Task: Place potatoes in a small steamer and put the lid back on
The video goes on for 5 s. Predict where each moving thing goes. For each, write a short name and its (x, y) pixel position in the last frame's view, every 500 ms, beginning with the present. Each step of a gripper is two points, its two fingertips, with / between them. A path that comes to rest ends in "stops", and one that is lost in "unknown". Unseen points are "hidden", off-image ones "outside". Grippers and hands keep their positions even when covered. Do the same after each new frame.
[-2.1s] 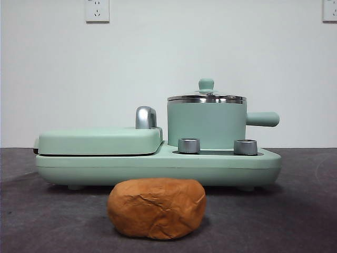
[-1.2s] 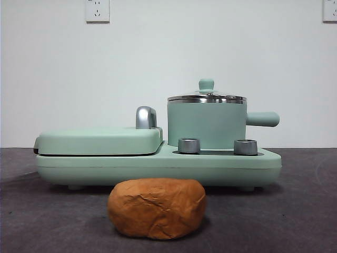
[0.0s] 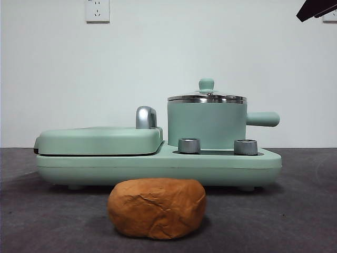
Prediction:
glass lid with green knob: (207, 93) (207, 93) (207, 93) (207, 93) (207, 93) (207, 93) (206, 91) (186, 51) (150, 11) (119, 3) (120, 1)
left gripper: outside (143, 21)/(165, 14) (182, 58)/(205, 50) (200, 83)/(225, 78) (204, 89)/(223, 87) (212, 88)/(220, 87) (211, 86)/(219, 85) (191, 43)/(198, 40) outside outside outside
right gripper: (299, 19)/(315, 17) (299, 19)/(317, 18) (300, 20)/(318, 18) (300, 20)/(318, 18) (300, 20)/(318, 18) (300, 20)/(318, 18) (300, 20)/(318, 18) (300, 20)/(318, 18) (297, 18)/(314, 17) (251, 28)/(264, 32) (179, 105)/(193, 103)

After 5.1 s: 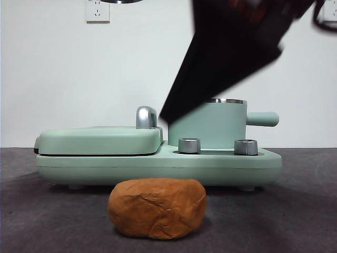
glass lid with green knob: (120, 1) (119, 1) (119, 1) (119, 1) (119, 1) (119, 1) (119, 1) hidden hidden (164, 27) (192, 62)
brown potato: (157, 208) (157, 208) (167, 190) (217, 88) (224, 55) (212, 94) hidden hidden hidden hidden hidden
left gripper: outside outside outside outside outside outside outside outside outside (168, 16)/(176, 14) (197, 53)/(205, 51)
right gripper: (164, 120)/(178, 117) (149, 202)/(169, 192) (175, 205)/(192, 191) (220, 96)/(241, 87) (222, 60)/(240, 55) (209, 98)/(225, 95) (205, 119)/(224, 113) (214, 59)/(239, 57) (222, 0)/(253, 1) outside outside

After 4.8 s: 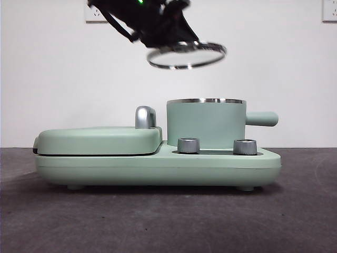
glass lid with green knob: (186, 52) (202, 79) (203, 83) (203, 89) (207, 91) (208, 91) (207, 91) (208, 91) (214, 89) (212, 89) (204, 89)
left gripper: (191, 43)/(199, 40) (206, 71)/(214, 69) (207, 76)/(215, 73) (208, 83)/(216, 81) (212, 87)/(220, 85) (213, 87)/(221, 85) (212, 87)/(220, 86) (213, 87)/(221, 86) (219, 84)/(227, 82) (217, 84)/(225, 82) (210, 85)/(218, 83)

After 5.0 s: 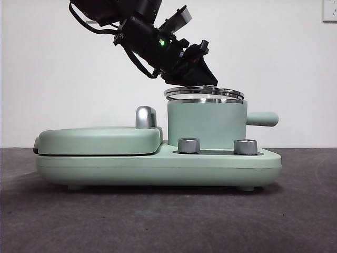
left gripper: (210, 85)/(217, 83) (213, 83)/(221, 81) (214, 83)/(222, 81) (214, 82)/(222, 80) (214, 85)/(222, 83) (214, 85)/(222, 83) (210, 86)/(218, 85) (211, 86)/(219, 85) (213, 88)/(221, 86) (200, 88)/(226, 86) (184, 58)/(206, 49)

